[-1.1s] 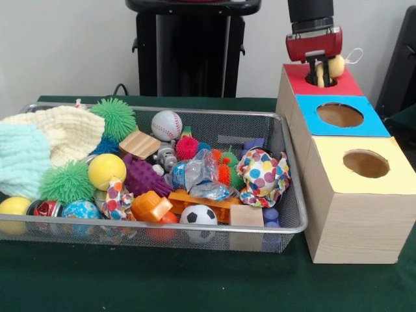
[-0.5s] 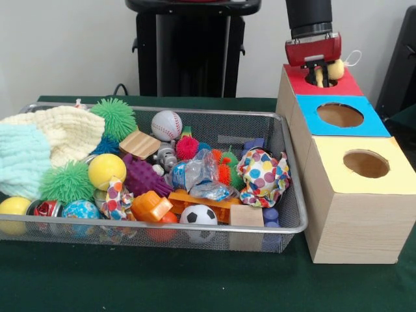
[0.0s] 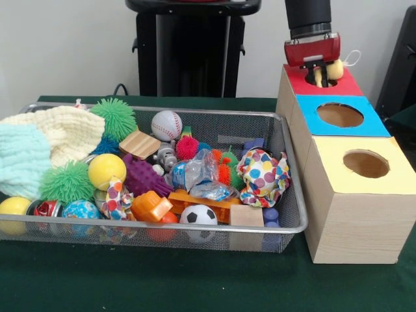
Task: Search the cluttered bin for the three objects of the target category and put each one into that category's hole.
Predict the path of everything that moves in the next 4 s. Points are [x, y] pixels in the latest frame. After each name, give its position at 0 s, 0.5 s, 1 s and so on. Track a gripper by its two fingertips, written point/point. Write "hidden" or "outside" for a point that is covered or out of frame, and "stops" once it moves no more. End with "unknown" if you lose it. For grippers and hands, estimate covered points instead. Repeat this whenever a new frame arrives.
gripper: [317, 97]/[317, 97] [326, 98]/[312, 100] [326, 98]/[311, 100] [309, 98]/[309, 98] [308, 90]/[308, 90] [307, 77]/[307, 77] [293, 74]/[293, 74] [287, 75]/[287, 75] [278, 78]/[278, 78]

